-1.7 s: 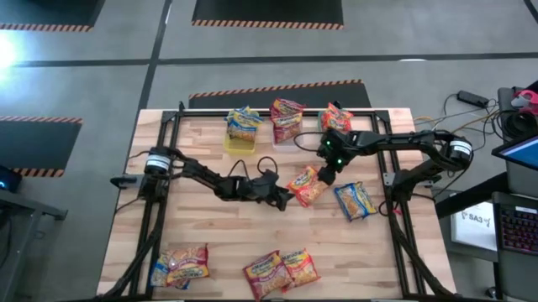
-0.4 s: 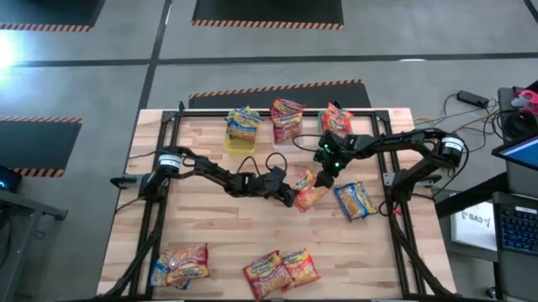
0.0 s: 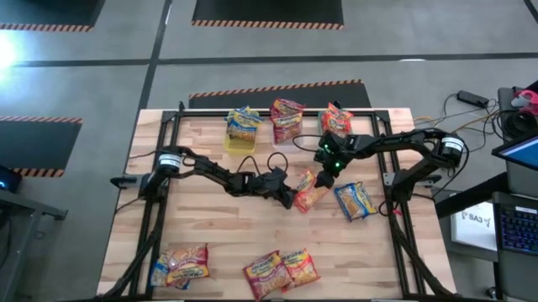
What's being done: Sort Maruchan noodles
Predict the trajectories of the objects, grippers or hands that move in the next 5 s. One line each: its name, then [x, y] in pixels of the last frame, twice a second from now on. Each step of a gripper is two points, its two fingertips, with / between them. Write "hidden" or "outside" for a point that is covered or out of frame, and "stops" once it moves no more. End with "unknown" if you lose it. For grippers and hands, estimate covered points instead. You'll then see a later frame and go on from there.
orange noodle packet: [308, 191] [308, 198] [308, 200] [310, 198] [309, 198] [314, 195] [315, 195] [317, 192] [319, 189] [323, 180] [333, 146]
robot's left gripper: [296, 191]/[297, 191] [296, 196]/[296, 196] [297, 192]/[297, 192] [303, 185]/[303, 186] [301, 190]/[301, 190] [306, 187]/[306, 187] [309, 181]/[309, 181] [311, 180]/[311, 180] [310, 180]/[310, 182] [309, 177]/[308, 186] [306, 179]/[306, 187]
robot's right gripper: [314, 187]/[317, 182] [314, 183]/[316, 178] [317, 184]/[318, 179] [317, 187]/[317, 182] [317, 185]/[316, 180] [317, 186]/[316, 180] [318, 190]/[316, 184] [317, 188]/[317, 183] [319, 187]/[319, 186] [323, 179]/[323, 179] [331, 144]/[331, 144]

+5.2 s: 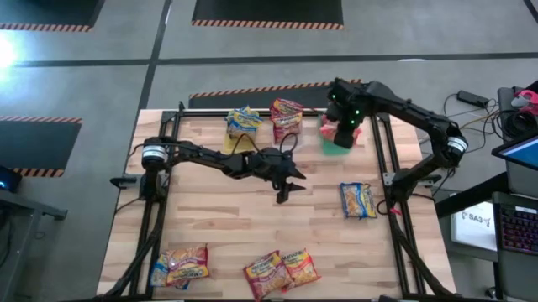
robot's left gripper: [305, 179]/[305, 188] [306, 179]/[305, 187] [306, 179]/[305, 188] [305, 179]/[305, 187] [305, 179]/[305, 188] [304, 181]/[304, 190] [304, 181]/[303, 190] [304, 181]/[303, 190] [304, 180]/[303, 189] [300, 180]/[300, 188] [281, 190]/[281, 198]
robot's right gripper: [340, 133]/[340, 133] [340, 133]/[340, 133] [332, 128]/[332, 128] [328, 135]/[328, 135] [331, 124]/[331, 124] [334, 124]/[334, 124] [335, 125]/[335, 124] [333, 125]/[334, 124] [336, 115]/[339, 110] [331, 131]/[334, 127] [325, 169]/[327, 166]

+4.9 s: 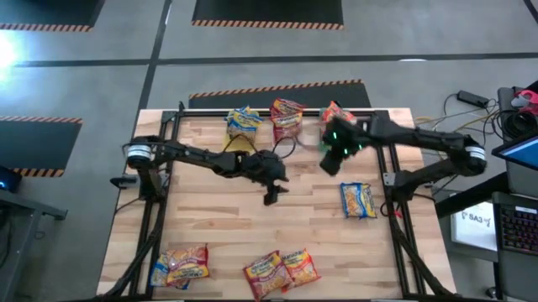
dark red noodle packet: [267, 274] [267, 274] [267, 274] [267, 274] [268, 274] [268, 274] [268, 272] [266, 268] [266, 242] [278, 200] [284, 183]
robot's left gripper: [288, 183]/[288, 192] [272, 212]/[273, 221] [263, 244]/[263, 252] [251, 259]/[253, 266] [253, 270]/[255, 279] [256, 279]/[257, 289] [263, 272]/[264, 282] [265, 264]/[266, 275] [257, 241]/[259, 251] [254, 221]/[257, 231] [255, 200]/[259, 209]
robot's right gripper: [325, 160]/[327, 156] [310, 208]/[311, 205] [303, 237]/[303, 234] [293, 260]/[293, 255] [283, 266]/[284, 259] [281, 267]/[283, 259] [280, 269]/[281, 262] [280, 264]/[280, 264] [279, 230]/[279, 230] [287, 184]/[287, 184] [295, 176]/[295, 176]

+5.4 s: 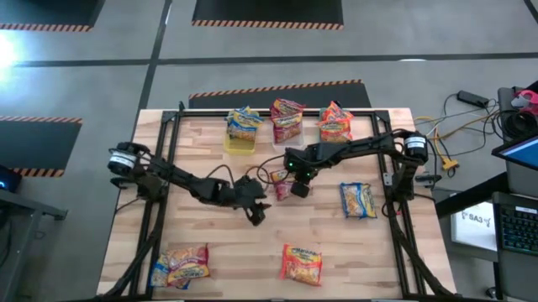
dark red noodle packet: [286, 182] [282, 185] [280, 186] [277, 187] [275, 189] [274, 192] [274, 194] [275, 197] [278, 197] [285, 196] [292, 192]
robot's left gripper: [267, 198]/[270, 205] [267, 192]/[271, 198] [263, 180]/[270, 187] [260, 182]/[268, 186] [261, 181]/[269, 185] [262, 185]/[269, 190] [270, 189]/[272, 191] [270, 194]/[270, 194] [273, 191]/[273, 191] [281, 190]/[281, 190] [288, 185]/[288, 185]
robot's right gripper: [298, 179]/[298, 179] [292, 179]/[292, 179] [291, 180]/[291, 180] [289, 180]/[289, 180] [282, 179]/[282, 179] [277, 180]/[277, 180] [277, 181]/[277, 181] [284, 178]/[284, 175] [285, 186]/[286, 180] [285, 179]/[285, 173] [291, 182]/[292, 176]

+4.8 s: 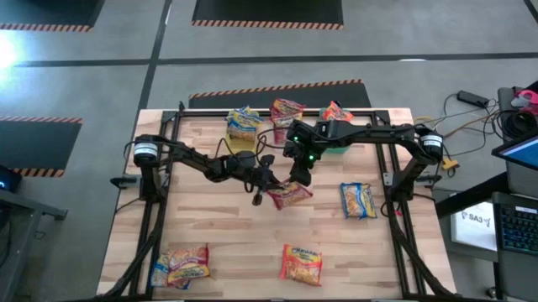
dark red noodle packet: [289, 194] [297, 190] [300, 184] [301, 182] [302, 180] [303, 176] [298, 157] [292, 133] [287, 127] stops
robot's left gripper: [285, 187]/[285, 188] [291, 184]/[291, 184] [294, 178]/[294, 178] [295, 178]/[295, 178] [295, 176]/[295, 181] [293, 157]/[294, 166] [287, 152]/[288, 161] [272, 151]/[275, 160] [266, 152]/[269, 160] stops
robot's right gripper: [289, 181]/[290, 175] [291, 183]/[292, 176] [295, 184]/[295, 177] [297, 179]/[298, 176] [298, 178]/[298, 178] [300, 177]/[300, 177] [300, 155]/[300, 155] [291, 124]/[291, 124] [284, 123]/[284, 123] [286, 122]/[286, 122] [290, 120]/[290, 120]

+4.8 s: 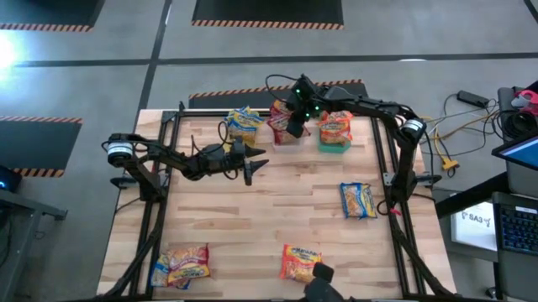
robot's right gripper: [289, 121]/[289, 121] [290, 119]/[290, 119] [296, 107]/[299, 102] [290, 141]/[291, 138] [290, 142]/[291, 141] [293, 143]/[293, 143] [292, 138]/[292, 138] [291, 145]/[291, 145] [287, 138]/[287, 138] stops

